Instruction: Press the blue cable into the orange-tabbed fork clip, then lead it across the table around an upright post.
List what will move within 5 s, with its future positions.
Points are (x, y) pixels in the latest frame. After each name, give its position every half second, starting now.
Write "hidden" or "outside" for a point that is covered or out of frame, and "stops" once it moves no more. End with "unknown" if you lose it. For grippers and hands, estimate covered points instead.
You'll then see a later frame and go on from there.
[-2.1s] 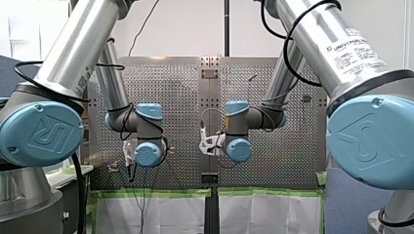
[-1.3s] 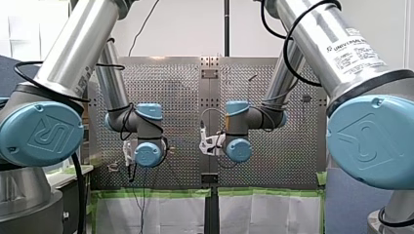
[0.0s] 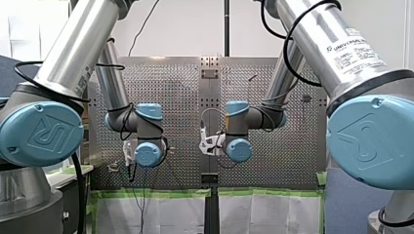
blue cable: (145, 175) (145, 175) (145, 175) (145, 175) (145, 175) (144, 176) (143, 178) (142, 180) (144, 180) (150, 177) (153, 168)
robot's left gripper: (163, 143) (163, 143) (163, 143) (163, 143) (163, 143) (163, 144) (162, 150) (162, 151) (162, 151) (175, 143) (169, 127)
robot's right gripper: (222, 138) (222, 138) (222, 138) (222, 138) (222, 138) (222, 138) (220, 158) (220, 161) (220, 161) (221, 150) (222, 130)

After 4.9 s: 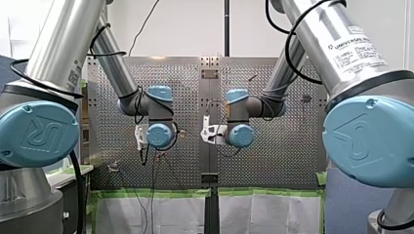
blue cable: (155, 168) (145, 167) (143, 172) (141, 177) (139, 182) stops
robot's left gripper: (173, 128) (158, 131) (153, 140) (151, 153) (149, 162) (143, 161) (144, 161) (146, 159) (146, 162) (144, 166) (139, 170)
robot's right gripper: (221, 134) (221, 125) (218, 138) (215, 151) (210, 162) (208, 167) (210, 162) (211, 162) (215, 162) stops

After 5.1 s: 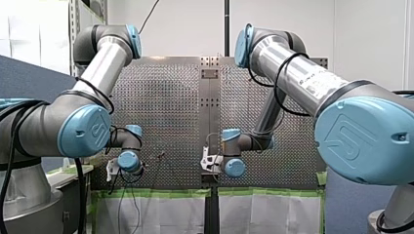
robot's left gripper: (139, 169) (140, 162) (142, 159) (143, 158) (144, 156) (145, 158) (147, 157) (147, 156) (149, 156) (143, 166) (147, 160)
robot's right gripper: (217, 160) (218, 161) (222, 162) (227, 170) (227, 169) (227, 168) (227, 165) (233, 160) stops

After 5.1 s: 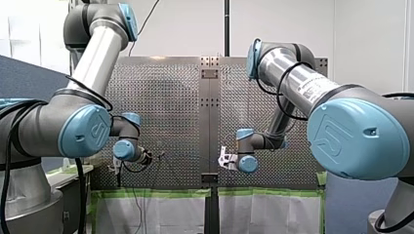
blue cable: (141, 176) (142, 175) (143, 175) (144, 176) (146, 177) (147, 178) (147, 177) (148, 176) stops
robot's left gripper: (149, 158) (152, 152) (149, 153) (153, 153) (154, 164) (155, 161) (153, 160) (157, 160) (164, 156) (167, 154) (170, 160)

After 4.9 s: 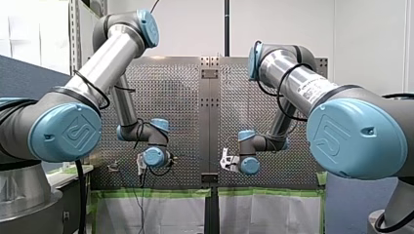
blue cable: (151, 176) (152, 175) (152, 175) (152, 175) (153, 174) (154, 173) (156, 169) (158, 163) (161, 157) (163, 152) (164, 149)
robot's left gripper: (170, 159) (171, 155) (172, 154) (173, 154) (173, 154) (179, 148) (186, 133) (191, 112) (189, 97) (190, 88) (193, 79)
robot's right gripper: (237, 163) (237, 164) (237, 164) (237, 164) (237, 165) (238, 161) (236, 146) (234, 126) (232, 103) (232, 82) (236, 58)

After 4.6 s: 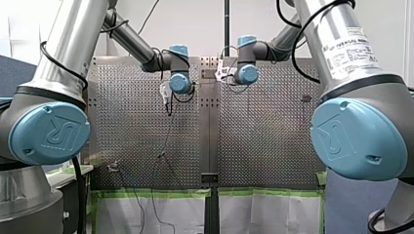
blue cable: (164, 151) (164, 149) (165, 146) (166, 144) (168, 144) (171, 142) (171, 141) (171, 140) (174, 142) (177, 141) (180, 140)
robot's left gripper: (191, 87) (194, 78) (200, 67) (211, 65) (220, 71) (228, 80) (231, 82) (233, 65) (233, 75) (235, 86) (233, 91)
robot's right gripper: (233, 79) (238, 55) (247, 50) (258, 50) (269, 51) (279, 52) (284, 58) (287, 66) (288, 76) (287, 90) (286, 112)

